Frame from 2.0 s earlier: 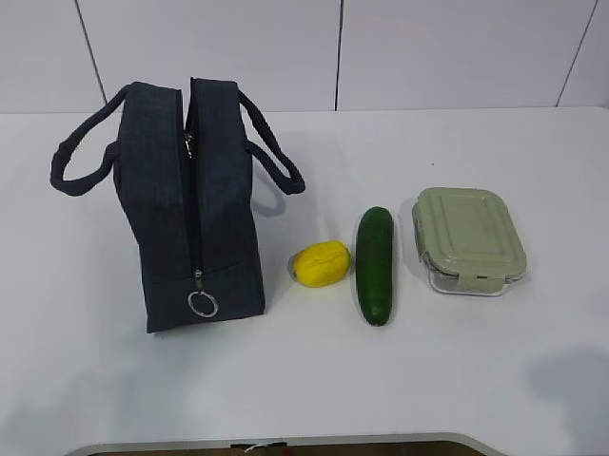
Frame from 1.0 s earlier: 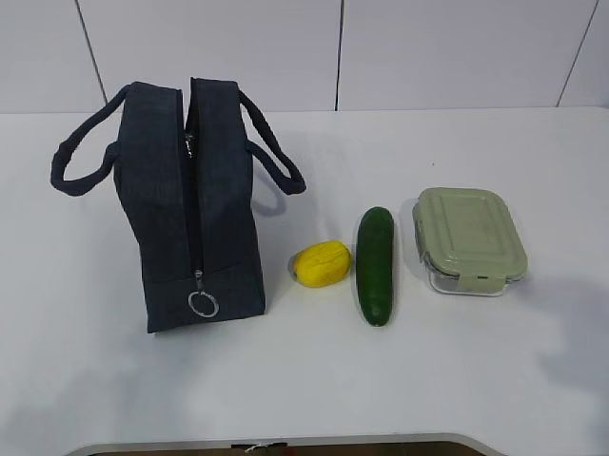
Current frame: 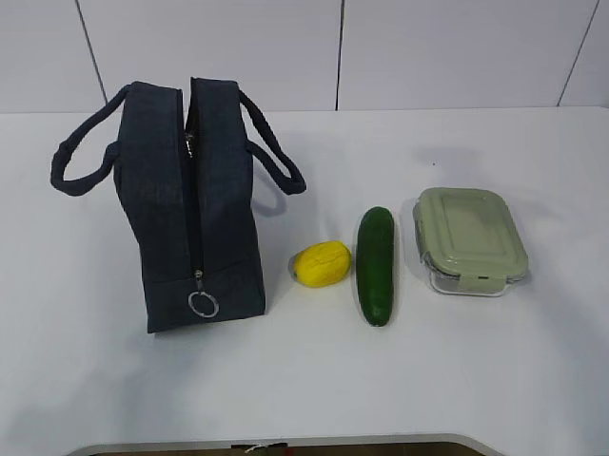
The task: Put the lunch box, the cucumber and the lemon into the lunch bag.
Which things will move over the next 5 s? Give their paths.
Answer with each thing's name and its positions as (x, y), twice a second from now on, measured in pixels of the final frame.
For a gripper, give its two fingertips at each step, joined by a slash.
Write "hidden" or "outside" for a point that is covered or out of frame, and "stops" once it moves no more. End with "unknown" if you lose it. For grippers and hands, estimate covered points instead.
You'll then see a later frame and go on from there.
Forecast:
lunch box with green lid: (470, 241) (470, 241) (470, 241) (470, 241) (470, 241) (470, 241) (470, 241) (470, 241) (468, 241) (459, 242) (458, 244)
robot's right gripper: outside (562, 165)/(595, 181) (561, 183)/(585, 204) (563, 187)/(588, 207) (553, 183)/(582, 206) (521, 213)/(548, 238) (504, 207)/(526, 232) (495, 213)/(515, 237) (482, 214)/(499, 238) (471, 224)/(489, 243) (472, 227)/(490, 246)

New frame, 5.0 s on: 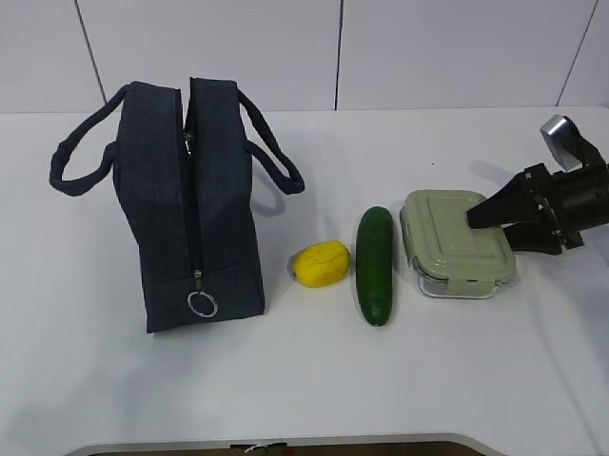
lunch box with green lid: (458, 244) (448, 248) (447, 248) (447, 248) (445, 247) (444, 247) (443, 247) (445, 246) (448, 245) stops
robot's right gripper: (472, 227)/(490, 246) (462, 232)/(478, 248) (462, 232)/(477, 249) (462, 231)/(477, 249) (462, 231)/(476, 248) (462, 230)/(476, 248) (462, 230)/(475, 248) (465, 226)/(480, 244) stops

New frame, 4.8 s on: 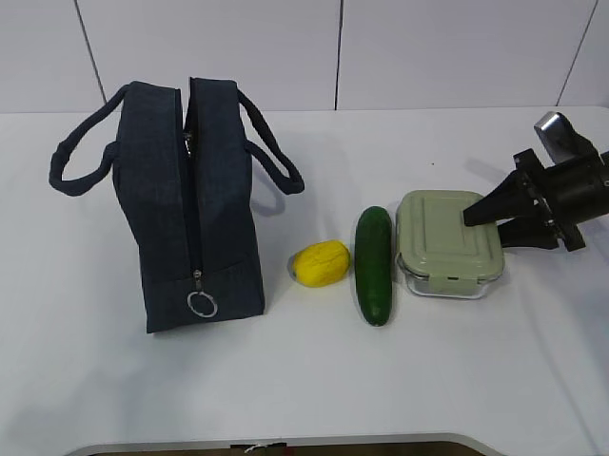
lunch box with green lid: (450, 244) (450, 244) (450, 244) (450, 244) (450, 241) (450, 235) (444, 227) (434, 216) (420, 184) (383, 161) (353, 140)
robot's left gripper: outside outside outside outside outside outside outside outside outside outside (11, 165)/(38, 147)
robot's right gripper: (468, 224)/(483, 242) (468, 224)/(483, 242) (468, 224)/(483, 242) (468, 224)/(483, 242) (469, 221)/(484, 240) (469, 216)/(484, 235) (468, 209)/(483, 229) (448, 201)/(464, 221) (451, 157)/(466, 178) (402, 142)/(417, 165) (377, 115)/(389, 142)

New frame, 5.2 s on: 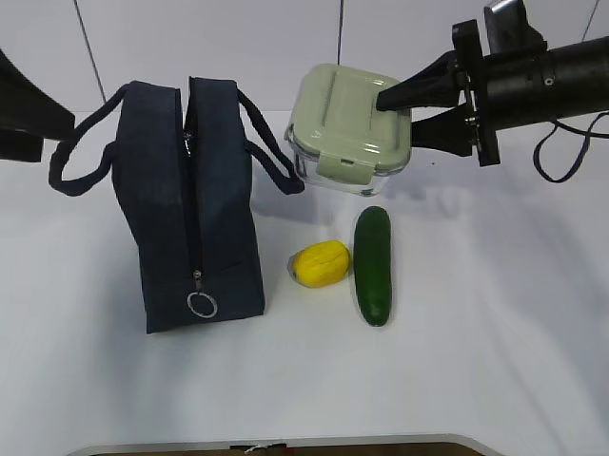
dark blue lunch bag: (188, 205) (188, 205) (189, 205) (185, 209) (163, 205) (135, 188) (143, 199) (131, 210) (122, 232) (116, 244) (114, 244)
lunch box with green lid: (348, 129) (319, 90) (289, 59) (254, 68) (233, 91) (219, 130) (193, 144) (161, 168) hidden hidden hidden
robot's left gripper: (41, 144)/(67, 126) (89, 149)/(111, 129) (110, 153)/(133, 128) (132, 153)/(146, 134) (132, 137)/(132, 137) (122, 101)/(122, 101) (143, 113)/(143, 113) (158, 132)/(158, 132) (166, 157)/(166, 157) (166, 174)/(166, 174) (165, 177)/(165, 177)
robot's right gripper: (376, 106)/(387, 135) (344, 59)/(355, 90) (330, 29)/(341, 63) (297, 37)/(310, 72) (259, 51)/(275, 85) (259, 122)/(274, 149) (217, 115)/(234, 142) (182, 150)/(200, 174) (161, 178)/(179, 200) (166, 195)/(183, 216) (161, 188)/(181, 214)

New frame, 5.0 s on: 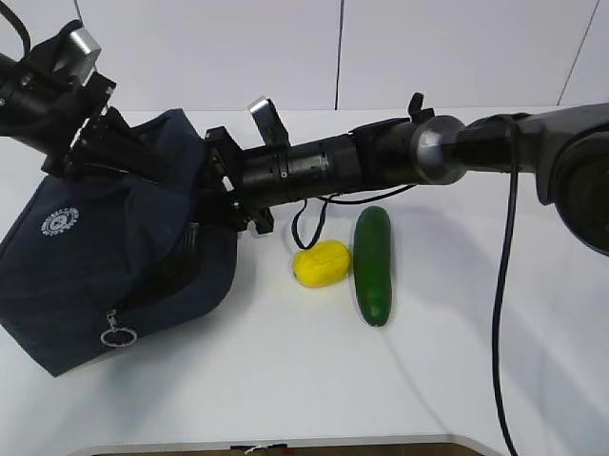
robot's right gripper: (161, 188)/(181, 214) (157, 178)/(175, 206) (167, 186)/(189, 208) (205, 178)/(235, 189) (278, 162)/(314, 166) (315, 152)/(356, 152) (340, 174)/(382, 174) (340, 220)/(379, 219) (341, 220)/(388, 218) (348, 231)/(394, 227) (348, 239)/(393, 235)

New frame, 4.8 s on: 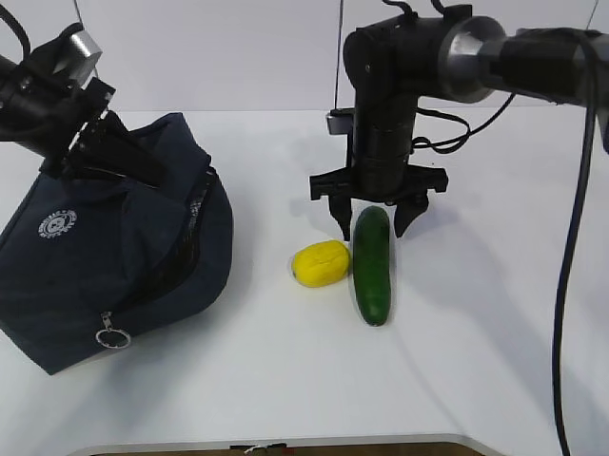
dark blue lunch bag: (113, 244) (113, 244) (114, 243) (115, 241) (123, 235) (150, 214) (171, 204) (171, 204) (171, 205) (167, 209) (161, 214)
lunch box with green lid: hidden hidden hidden hidden hidden (178, 236) (207, 222) (207, 221) (207, 221) (204, 222) (200, 224)
green cucumber: (372, 266) (371, 266) (342, 245) (312, 222) (283, 205) (255, 200) (216, 184) (211, 177) (211, 177) hidden hidden
robot's left gripper: (162, 180)/(162, 180) (162, 181)/(162, 181) (160, 184)/(160, 184) (159, 184)/(159, 184) (178, 153)/(178, 153) (183, 109)/(183, 109) (180, 91)/(180, 91) (178, 93)/(178, 93) (177, 92)/(177, 92) (170, 102)/(170, 102) (129, 134)/(129, 134)
robot's right gripper: (349, 237)/(394, 232) (349, 243)/(390, 239) (351, 242)/(379, 239) (317, 177)/(346, 177) (258, 175)/(286, 180) (223, 163)/(252, 172) (190, 141)/(216, 155) (189, 126)/(217, 140) (185, 124)/(222, 144) (183, 129)/(222, 149) (199, 127)/(237, 148)

